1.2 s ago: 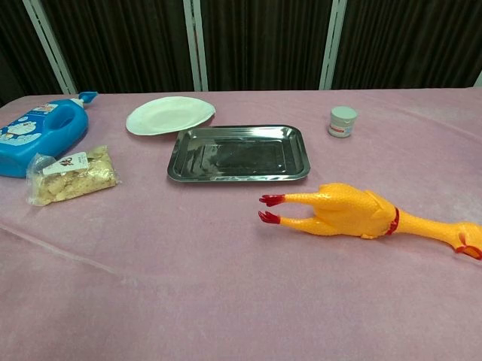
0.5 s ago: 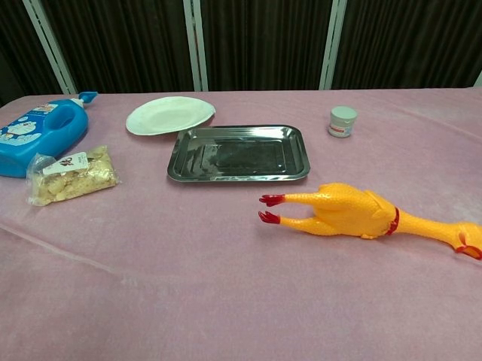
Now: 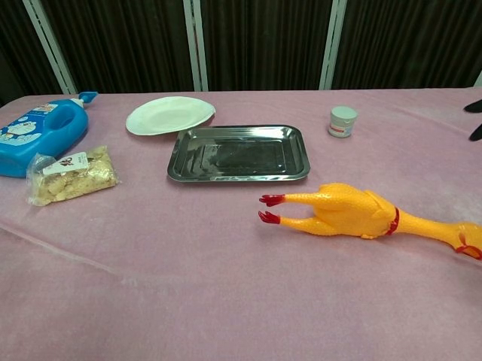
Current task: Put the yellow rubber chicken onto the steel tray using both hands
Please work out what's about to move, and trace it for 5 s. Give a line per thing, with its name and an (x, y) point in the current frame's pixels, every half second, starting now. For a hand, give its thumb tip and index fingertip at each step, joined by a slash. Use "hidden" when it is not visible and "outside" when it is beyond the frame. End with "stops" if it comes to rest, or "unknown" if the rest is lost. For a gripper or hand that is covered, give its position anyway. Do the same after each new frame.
yellow rubber chicken: (369, 215) (369, 215) (369, 215) (368, 213) (364, 207) (344, 182) (310, 163) (274, 165) (266, 153) (266, 146) (275, 145)
left robot hand: outside outside outside outside outside (0, 169)/(26, 110) (90, 161)/(114, 102) (206, 177)/(219, 123) (244, 167)/(247, 125) (254, 156)/(251, 119) (243, 169)/(256, 97)
right robot hand: (480, 207)/(464, 109) (446, 246)/(397, 172) (426, 244)/(395, 198) (417, 235)/(405, 210) (415, 224)/(408, 206) (401, 202)/(394, 181) (365, 182)/(358, 159) (329, 174)/(323, 151) (320, 161)/(315, 139) (319, 155)/(314, 133) (325, 153)/(321, 131)

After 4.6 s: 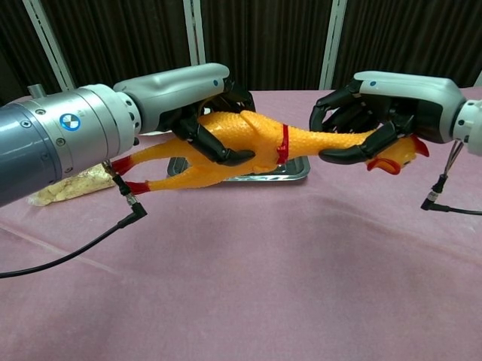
yellow rubber chicken: (266, 145) (277, 145) (279, 142) (286, 139) (291, 136) (296, 132) (286, 127) (236, 125) (226, 132) (229, 141) (231, 149)
left robot hand: (255, 154)/(252, 117) (240, 172)/(257, 92) (237, 168)/(249, 117) (246, 154)/(255, 114) (246, 140)/(256, 92) (211, 135)/(227, 51) (132, 127)/(151, 20) (76, 112)/(90, 21) (66, 120)/(80, 20) (52, 121)/(67, 22) (38, 120)/(53, 25)
right robot hand: (319, 154)/(314, 132) (326, 153)/(322, 131) (330, 146)/(326, 125) (334, 143)/(331, 122) (337, 141)/(336, 119) (341, 139)/(341, 118) (325, 135)/(328, 117) (270, 130)/(275, 115) (256, 137)/(262, 123) (275, 133)/(276, 99) (322, 127)/(317, 71)

